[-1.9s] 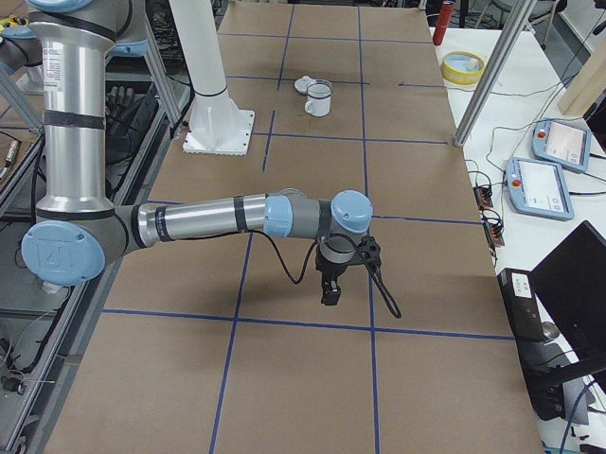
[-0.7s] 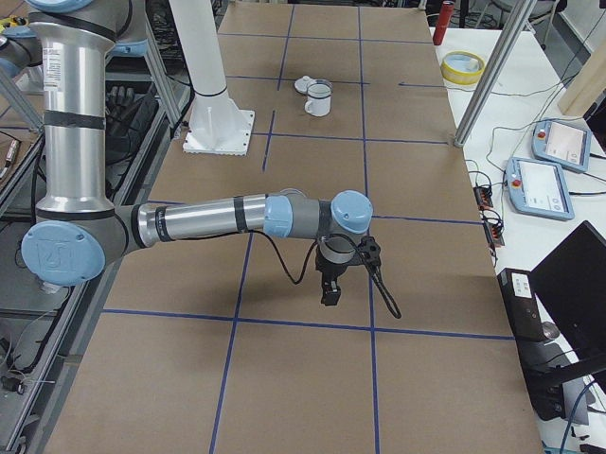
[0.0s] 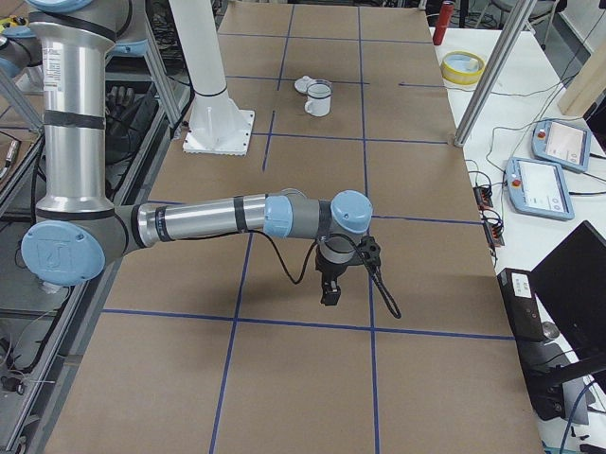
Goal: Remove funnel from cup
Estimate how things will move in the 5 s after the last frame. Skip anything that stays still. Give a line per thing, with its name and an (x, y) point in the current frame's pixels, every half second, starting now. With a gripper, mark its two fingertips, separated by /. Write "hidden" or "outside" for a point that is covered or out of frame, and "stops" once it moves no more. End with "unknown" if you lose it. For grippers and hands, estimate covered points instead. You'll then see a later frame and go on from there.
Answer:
clear glass funnel: (319, 89) (319, 89) (319, 89) (319, 89) (319, 89) (319, 89) (321, 86) (324, 80) (338, 80) (360, 83) (382, 87)
robot's left gripper: outside outside/(362, 6) (360, 30)/(359, 38) (338, 61)/(340, 70) (323, 83)/(323, 93) (320, 92)/(320, 101) (320, 98)/(320, 100) (321, 92)/(321, 93) (332, 64)/(332, 65) (365, 66)/(365, 66) (392, 81)/(393, 80)

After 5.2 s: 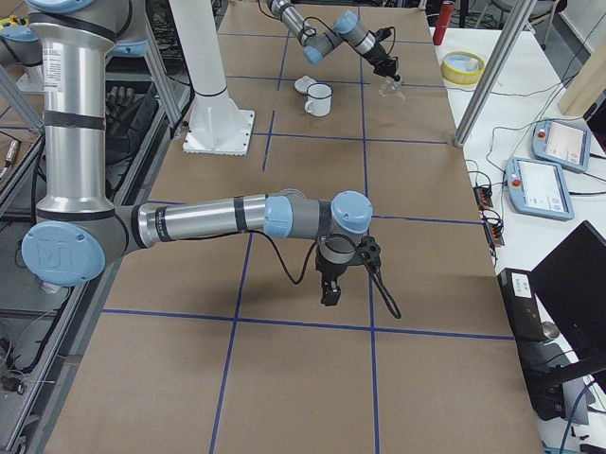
clear glass funnel: (391, 88) (396, 94) (400, 101) stops
robot's left gripper: (399, 87)/(400, 87) (404, 93)/(404, 93) (401, 94)/(407, 91) (395, 87)/(405, 86) (367, 64)/(374, 68) (340, 44)/(341, 51) (322, 54)/(321, 62) (310, 69)/(308, 79) (307, 76)/(305, 85) stops

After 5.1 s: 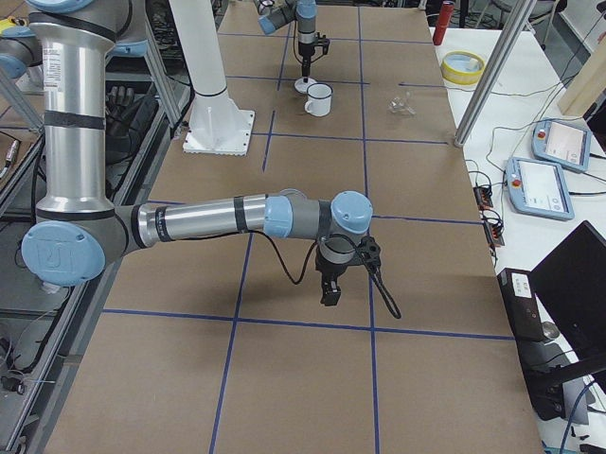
white cup lid: (306, 85) (306, 85) (307, 81) (311, 68) (314, 58) (315, 68) (317, 78) (318, 86) stops
robot's left gripper: (306, 79)/(304, 86) (306, 81)/(305, 86) (307, 81)/(306, 85) (311, 66)/(311, 70) (315, 53)/(314, 57) (322, 69)/(322, 73) (321, 80)/(321, 84) (318, 82)/(318, 86) stops

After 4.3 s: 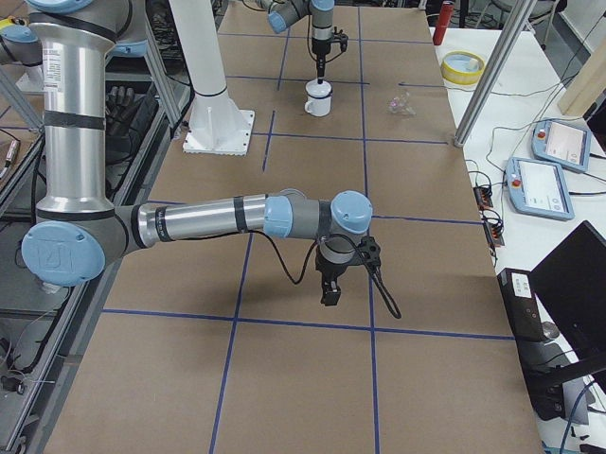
robot's left gripper: (319, 83)/(319, 87) (320, 85)/(320, 89) (320, 86)/(320, 90) (321, 79)/(321, 89) (340, 54)/(336, 64) (347, 22)/(342, 29) (342, 5)/(335, 13) outside/(332, 2) stops

